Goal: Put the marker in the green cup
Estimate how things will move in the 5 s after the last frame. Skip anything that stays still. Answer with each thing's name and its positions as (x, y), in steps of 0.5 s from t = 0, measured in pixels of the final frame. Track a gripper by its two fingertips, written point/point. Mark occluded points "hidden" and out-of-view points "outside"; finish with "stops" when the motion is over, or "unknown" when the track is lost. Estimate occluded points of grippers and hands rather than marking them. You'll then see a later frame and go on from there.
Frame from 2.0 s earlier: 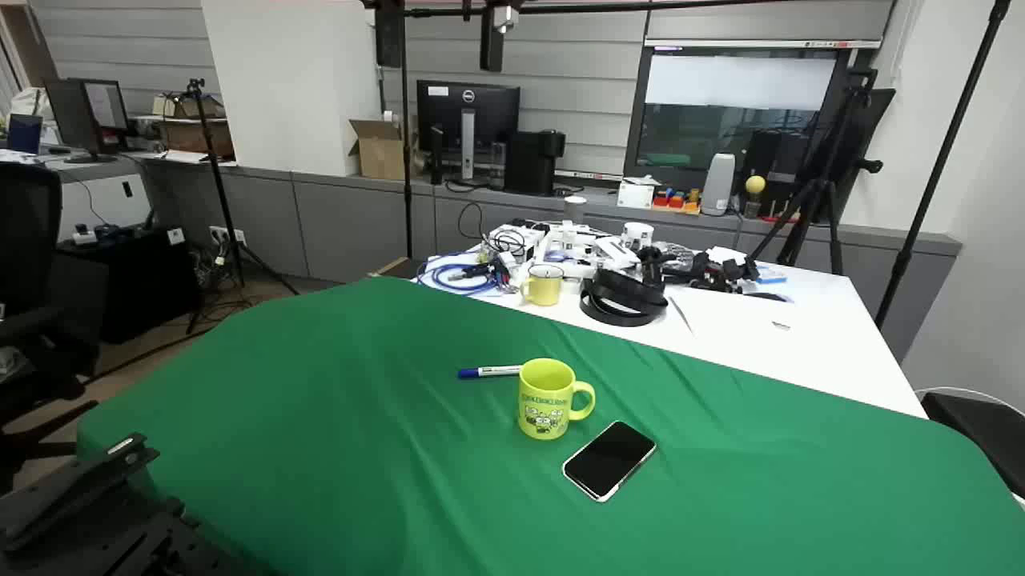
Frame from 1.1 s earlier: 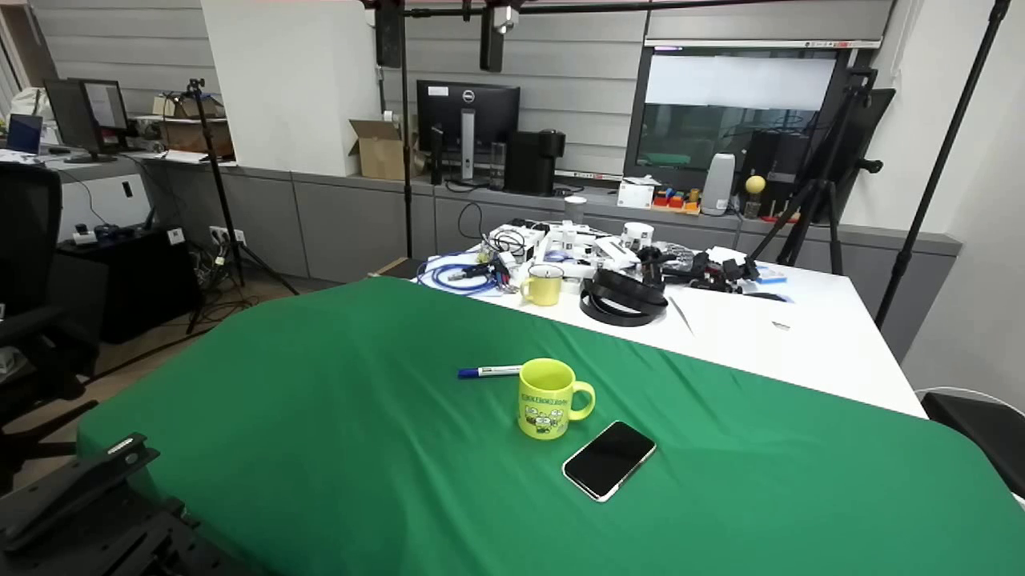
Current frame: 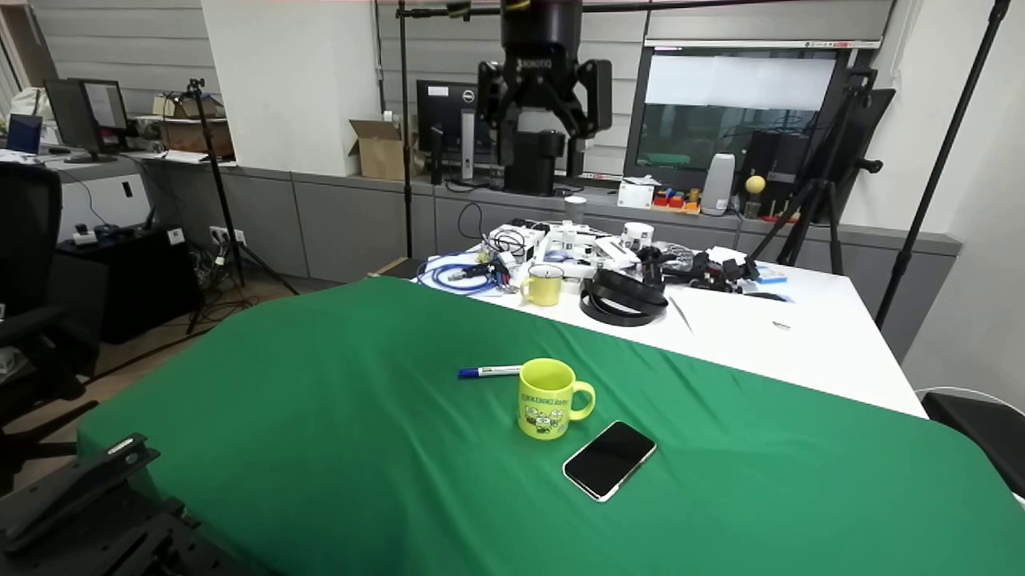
gripper: (572, 176)/(508, 166) (557, 187)/(523, 174) (518, 181)/(498, 167) (521, 181)/(501, 167) (512, 262)/(499, 239) (471, 330)/(462, 305) (468, 337)/(459, 312) (480, 349)/(471, 323) (480, 373)/(470, 345) (478, 381)/(469, 353) (475, 380)/(470, 366)

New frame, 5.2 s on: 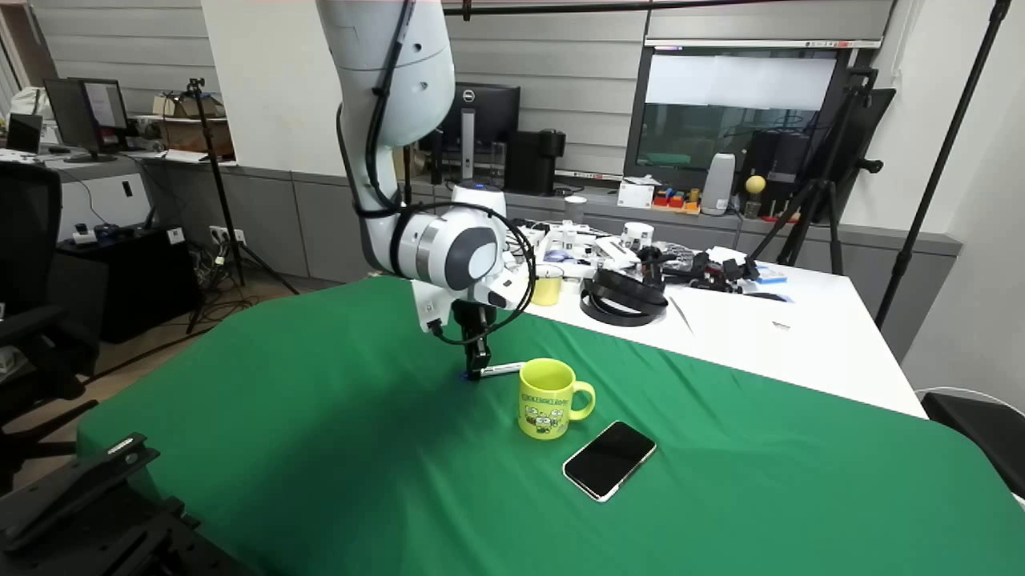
white marker with blue cap: (497, 370) (513, 362) (564, 344) (576, 329) (546, 286) (537, 270) (532, 258) (531, 265) (530, 272) (534, 301) (539, 330)
gripper: (475, 376)/(472, 369) (489, 367)/(488, 361) (541, 343)/(541, 337) (556, 322)/(558, 316) (532, 271)/(534, 267) (520, 235)/(523, 233) (522, 233)/(526, 231) (521, 235)/(525, 234) (523, 248)/(526, 247) (529, 281)/(533, 279) (534, 315)/(538, 313)

